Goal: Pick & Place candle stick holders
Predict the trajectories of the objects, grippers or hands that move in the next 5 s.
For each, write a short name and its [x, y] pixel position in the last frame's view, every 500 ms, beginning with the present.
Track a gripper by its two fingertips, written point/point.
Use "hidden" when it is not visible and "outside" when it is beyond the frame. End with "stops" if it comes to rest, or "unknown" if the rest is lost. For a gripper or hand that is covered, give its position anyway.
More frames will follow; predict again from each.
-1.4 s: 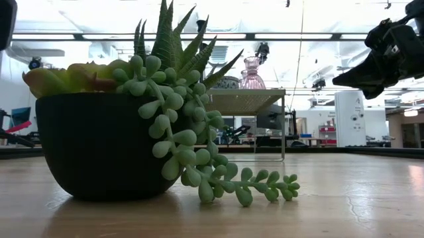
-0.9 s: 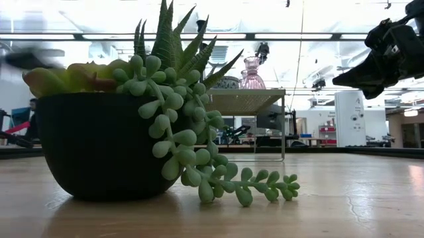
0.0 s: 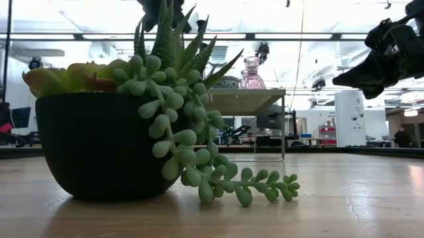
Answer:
black candlestick holder: [201, 56] [201, 56] [200, 52] [198, 46] [199, 48] stops
robot's left gripper: [188, 19]/[189, 19] [198, 28]/[198, 28] [200, 35]/[201, 35] [202, 37]/[202, 37] [203, 36]/[204, 35] [203, 40]/[206, 37] [194, 33]/[198, 27] [170, 29]/[171, 22] outside [139, 10]/[138, 8] [116, 28]/[114, 26]

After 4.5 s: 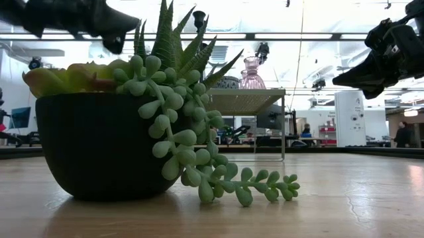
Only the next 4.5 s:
robot's left gripper: [139, 10]/[138, 8] [116, 28]/[114, 26] [108, 48]/[107, 47] [107, 57]/[106, 56] stops
robot's right gripper: [333, 82]/[333, 82] [333, 82]/[333, 82] [333, 82]/[333, 82] [333, 82]/[333, 82] [333, 82]/[333, 82] [346, 65]/[346, 65] [336, 56]/[336, 56] stops

